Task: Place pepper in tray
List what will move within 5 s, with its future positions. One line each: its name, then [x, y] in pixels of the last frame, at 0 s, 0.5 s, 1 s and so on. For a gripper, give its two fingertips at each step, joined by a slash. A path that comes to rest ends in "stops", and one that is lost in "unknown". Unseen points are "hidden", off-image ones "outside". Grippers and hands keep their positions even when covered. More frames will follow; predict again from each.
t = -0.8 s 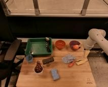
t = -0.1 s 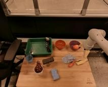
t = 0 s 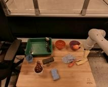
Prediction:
robot's right gripper: [83, 57]/[78, 48] [83, 57]/[78, 48] [84, 57]/[79, 48] [84, 57]/[78, 48] [83, 60]/[75, 51] [79, 66]/[69, 58] [79, 66]/[69, 58] [78, 68]/[68, 60] [77, 70]/[68, 63] [78, 72]/[68, 64] [76, 69]/[72, 66]

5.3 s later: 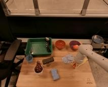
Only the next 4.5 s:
red chili pepper: [75, 64] [73, 55] [72, 47] [68, 44] [64, 42] [59, 40] [51, 39] [43, 39] [40, 42] [40, 44]
robot's right gripper: [74, 67]/[73, 66] [76, 61]/[75, 60] [72, 50]/[71, 49] [65, 46]/[65, 46] [65, 46]/[65, 46] [59, 44]/[58, 44] [50, 43]/[49, 42] [42, 43]/[41, 42] [40, 45]/[40, 45] [40, 47]/[39, 47]

